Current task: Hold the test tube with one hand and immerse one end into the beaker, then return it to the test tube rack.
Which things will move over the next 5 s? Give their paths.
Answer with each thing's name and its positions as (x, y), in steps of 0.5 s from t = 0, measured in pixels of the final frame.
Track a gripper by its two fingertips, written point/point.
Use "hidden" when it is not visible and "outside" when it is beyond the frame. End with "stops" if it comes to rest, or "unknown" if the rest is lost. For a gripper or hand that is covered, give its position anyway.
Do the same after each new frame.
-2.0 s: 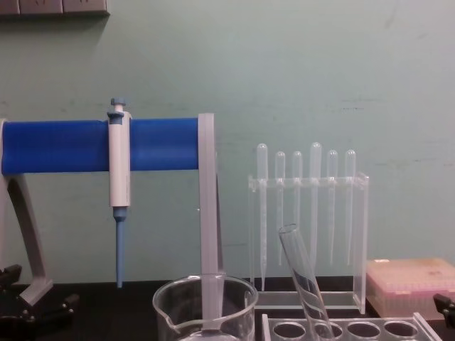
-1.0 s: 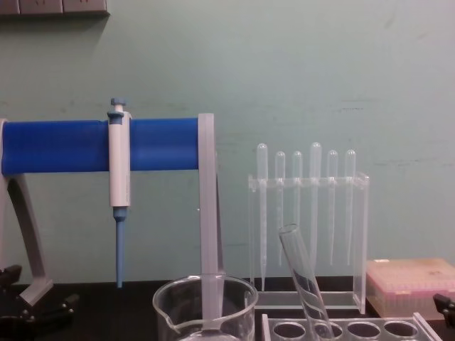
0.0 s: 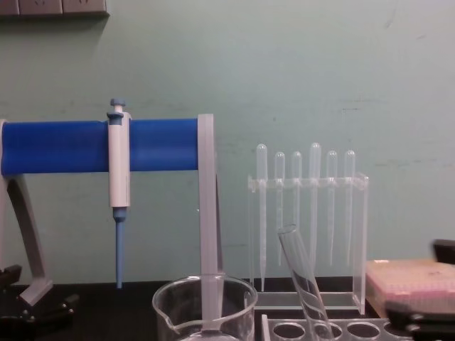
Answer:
glass test tube: (314, 310) (314, 310) (314, 310) (315, 309) (324, 280) (332, 236) (336, 224) stops
right gripper: (390, 313)/(438, 251) (303, 308)/(351, 251) (264, 300)/(306, 254) (273, 284)/(299, 261) (292, 240)/(312, 227) (305, 187)/(325, 180) (309, 175)/(328, 169) stops

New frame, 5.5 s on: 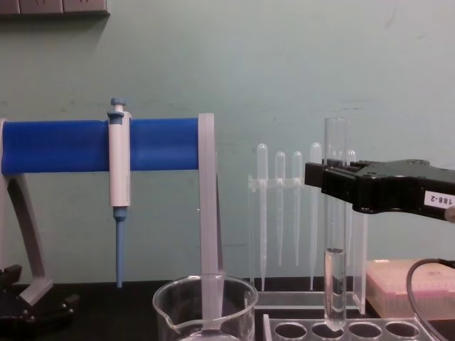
glass test tube: (336, 224) (336, 224) (336, 224) (336, 224) (332, 207) (269, 158) (208, 215) (206, 297) stops
right gripper: (309, 174)/(328, 169) (309, 174)/(328, 169) (309, 174)/(328, 169) (309, 174)/(328, 169) (306, 158)/(325, 153) (246, 109)/(266, 106) (181, 166)/(202, 162) (178, 259)/(198, 250) (179, 262)/(199, 253) stops

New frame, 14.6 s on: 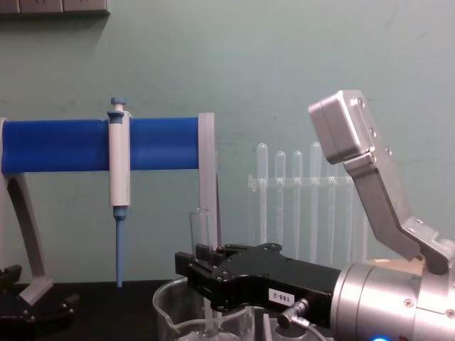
glass test tube: (208, 300) (208, 300) (208, 300) (208, 300) (210, 212) (282, 131) (324, 224) (325, 265) (318, 293) (315, 304) (316, 305)
right gripper: (180, 263)/(200, 254) (180, 263)/(200, 254) (180, 263)/(200, 254) (180, 263)/(200, 254) (183, 161)/(203, 157) (254, 80)/(275, 76) (295, 174)/(316, 167) (295, 221)/(315, 212) (286, 258)/(307, 246) (293, 282)/(323, 261) (341, 291)/(394, 256)

